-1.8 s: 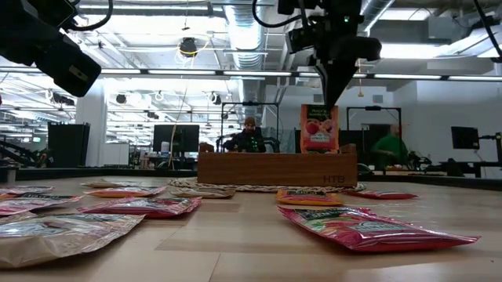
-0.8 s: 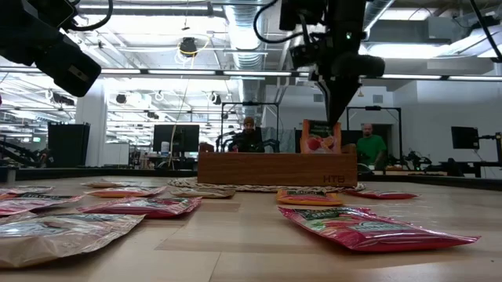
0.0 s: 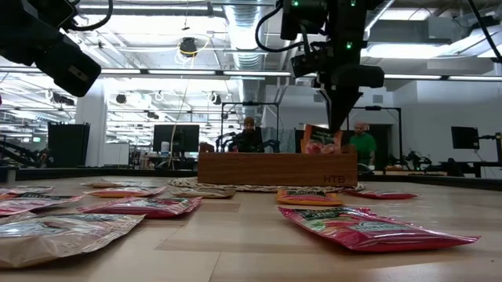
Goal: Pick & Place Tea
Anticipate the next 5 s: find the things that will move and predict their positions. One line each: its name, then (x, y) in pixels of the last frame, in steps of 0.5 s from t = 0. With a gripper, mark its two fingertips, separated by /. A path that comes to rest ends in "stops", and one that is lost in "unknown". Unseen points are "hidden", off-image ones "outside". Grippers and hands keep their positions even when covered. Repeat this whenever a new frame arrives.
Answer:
orange peach tea packet: (321, 150) (320, 162) (320, 162) (320, 162) (320, 162) hidden hidden (320, 162) stops
orange peach tea packet: (309, 197) (309, 197) (309, 197) (309, 197) (309, 197) (309, 197) (310, 197) (309, 193) (312, 187) (314, 148) (315, 105)
robot's right gripper: (332, 133)/(332, 133) (336, 132)/(332, 130) (327, 68)/(318, 77) (320, 82)/(313, 92) (333, 171)/(324, 174) (311, 179)/(307, 181) (316, 210)/(312, 209) (309, 204)/(307, 204) (312, 194)/(312, 194) (307, 142)/(307, 142) (311, 94)/(311, 94)

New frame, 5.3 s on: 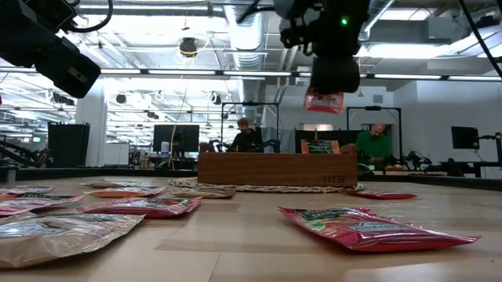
orange peach tea packet: (324, 97) (327, 108) (325, 118) (324, 127) (323, 133) (323, 140) (323, 142) (323, 150) (322, 159) stops
robot's right gripper: (326, 92)/(326, 92) (327, 105)/(327, 105) (326, 116)/(326, 116) (325, 124)/(325, 124) (327, 134)/(327, 134) (321, 136)/(321, 136) (322, 136)/(322, 136) (322, 138)/(322, 135) (324, 140)/(323, 133) (326, 78)/(325, 73) (369, 44)/(369, 44)

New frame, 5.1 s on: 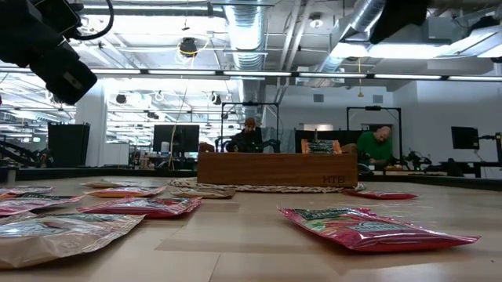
orange peach tea packet: (125, 192) (125, 192) (125, 192) (125, 192) (125, 192) (125, 192) (125, 192) (125, 191) (134, 179) (176, 128) (217, 78)
robot's left gripper: (77, 56)/(62, 40) (127, 31)/(119, 16) (129, 104)/(125, 95) (146, 140)/(141, 135) (152, 144)/(148, 140) (145, 168)/(142, 164) (143, 173)/(141, 172) (148, 185)/(143, 183) (140, 203)/(135, 205) (151, 186)/(151, 186) (191, 105)/(191, 105)
robot's right gripper: (372, 44)/(372, 44) (382, 29)/(382, 30) (389, 29)/(389, 29) (395, 46)/(395, 46) (394, 48)/(394, 48) (394, 47)/(394, 47) (394, 45)/(394, 45) (394, 45)/(394, 45) (394, 45)/(394, 45) (394, 46)/(394, 46) (391, 41)/(391, 41)

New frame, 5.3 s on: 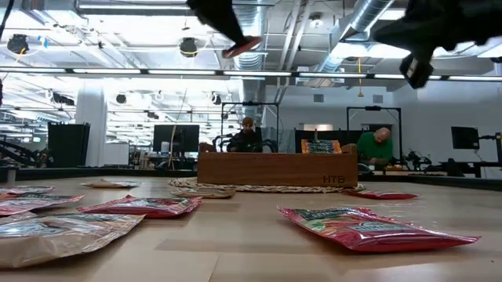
orange peach tea packet: (242, 47) (271, 44) (278, 37) (274, 39) (265, 45) (271, 46) (275, 47) (275, 50) (274, 53) (282, 62) (304, 80)
robot's left gripper: (246, 46)/(246, 46) (273, 38)/(273, 38) (282, 25)/(282, 25) (282, 26)/(282, 26) (267, 38)/(267, 38) (274, 39)/(274, 39) (277, 39)/(277, 39) (276, 39)/(276, 39) (275, 37)/(275, 38) (255, 20)/(258, 31) (209, 52)/(211, 59)
robot's right gripper: (372, 36)/(372, 36) (330, 13)/(330, 26) (300, 28)/(303, 41) (282, 30)/(285, 42) (287, 22)/(288, 36) (282, 30)/(284, 45) (279, 34)/(281, 43) (281, 40)/(281, 41) (282, 43)/(282, 43) (287, 58)/(287, 59) (305, 84)/(305, 84)

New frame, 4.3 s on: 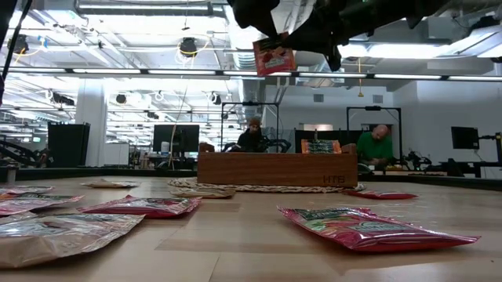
orange peach tea packet: (274, 55) (295, 73) (313, 90) (317, 103) (320, 116) (322, 126) (323, 136) (322, 145) (322, 150) (323, 155) (323, 159)
robot's left gripper: (271, 30)/(274, 36) (231, 28)/(236, 39) (185, 53)/(191, 62) (189, 62)/(197, 58) (181, 75)/(188, 67) (173, 79)/(180, 72) stops
robot's right gripper: (282, 45)/(282, 45) (300, 83)/(300, 83) (324, 70)/(324, 70) (332, 79)/(332, 79) (327, 106)/(327, 106) (333, 112)/(333, 112) (330, 124)/(330, 124) (328, 132)/(328, 132) (331, 138)/(331, 138) stops

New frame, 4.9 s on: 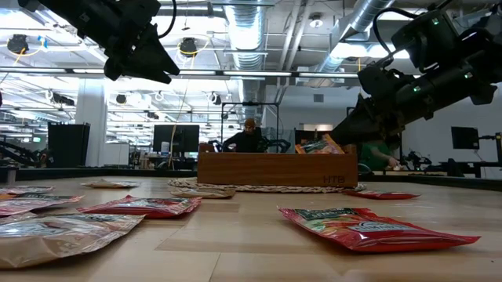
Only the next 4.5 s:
robot's right gripper: (330, 136)/(333, 141) (341, 134)/(344, 138) (331, 114)/(331, 115) (323, 130)/(323, 129) (324, 132)/(323, 130) (316, 136)/(316, 135) (315, 139)/(315, 138) (323, 140)/(323, 138) (323, 132)/(322, 131) (329, 141)/(327, 142)

